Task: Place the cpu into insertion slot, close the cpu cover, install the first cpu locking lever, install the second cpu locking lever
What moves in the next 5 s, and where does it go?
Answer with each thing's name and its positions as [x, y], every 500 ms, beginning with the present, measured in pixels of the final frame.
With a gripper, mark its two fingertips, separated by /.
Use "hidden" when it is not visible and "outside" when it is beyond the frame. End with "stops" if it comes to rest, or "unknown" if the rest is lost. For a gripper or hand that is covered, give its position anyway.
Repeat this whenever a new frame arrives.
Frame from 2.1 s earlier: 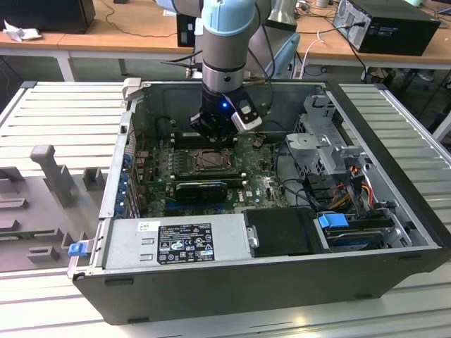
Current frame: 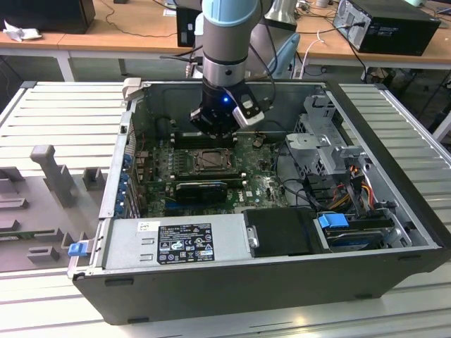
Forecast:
gripper: [218, 145]/[218, 146] [218, 146]/[218, 146] [218, 147]/[218, 147] [218, 147]/[218, 147] [219, 144]/[218, 144] [219, 140]/[219, 140] [219, 140]/[219, 140] [219, 138]/[219, 138] [219, 137]/[219, 137] [219, 139]/[218, 139] [219, 142]/[218, 142]

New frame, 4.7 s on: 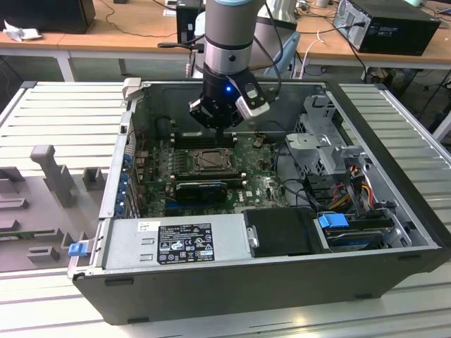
gripper: [219, 141]/[218, 141] [219, 143]/[219, 143] [219, 144]/[219, 144] [219, 141]/[219, 141] [219, 142]/[219, 142] [219, 144]/[219, 144] [220, 146]/[219, 146] [219, 149]/[218, 149] [219, 154]/[219, 154] [219, 157]/[219, 157] [219, 158]/[219, 158]

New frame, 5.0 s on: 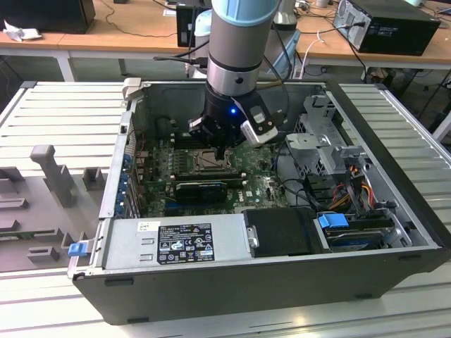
gripper: [219, 158]/[219, 158] [219, 159]/[219, 159] [219, 159]/[219, 159] [219, 161]/[219, 161] [218, 162]/[217, 162] [213, 163]/[213, 163] [207, 165]/[207, 165] [206, 171]/[206, 171] [204, 170]/[204, 170] [203, 170]/[202, 170] [200, 169]/[200, 169]

